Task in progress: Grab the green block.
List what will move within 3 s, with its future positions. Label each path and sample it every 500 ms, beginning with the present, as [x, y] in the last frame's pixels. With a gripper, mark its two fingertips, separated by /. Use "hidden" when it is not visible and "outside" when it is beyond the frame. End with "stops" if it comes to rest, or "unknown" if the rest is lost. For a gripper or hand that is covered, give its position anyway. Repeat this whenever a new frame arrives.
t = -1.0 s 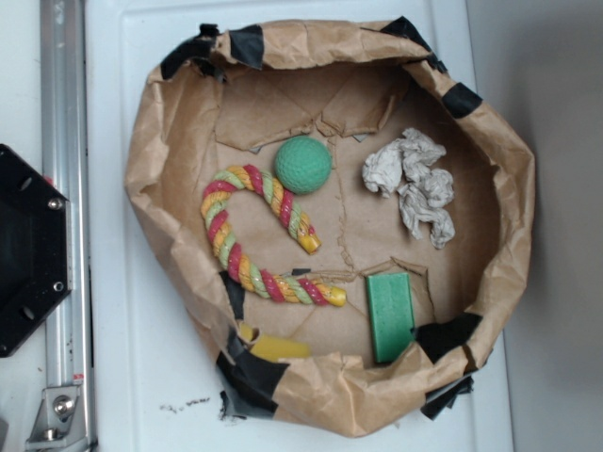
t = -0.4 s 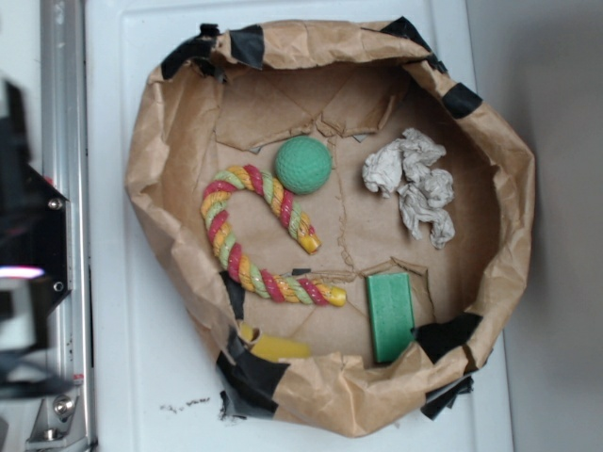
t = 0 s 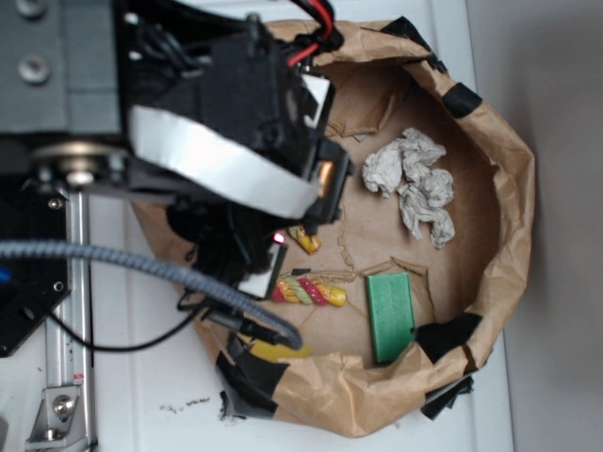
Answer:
green block: [391, 318] [391, 318] [391, 318] [391, 318] hidden [398, 322] [364, 271]
crumpled white paper: [412, 183] [412, 183] hidden [412, 183] [412, 183] [412, 183] [394, 162]
robot gripper: [316, 102]/[264, 268] [388, 113]/[324, 274] [384, 151]/[344, 268] [403, 241]/[314, 317] [415, 266]/[330, 323] [415, 296]/[360, 319] [386, 254]/[334, 275]

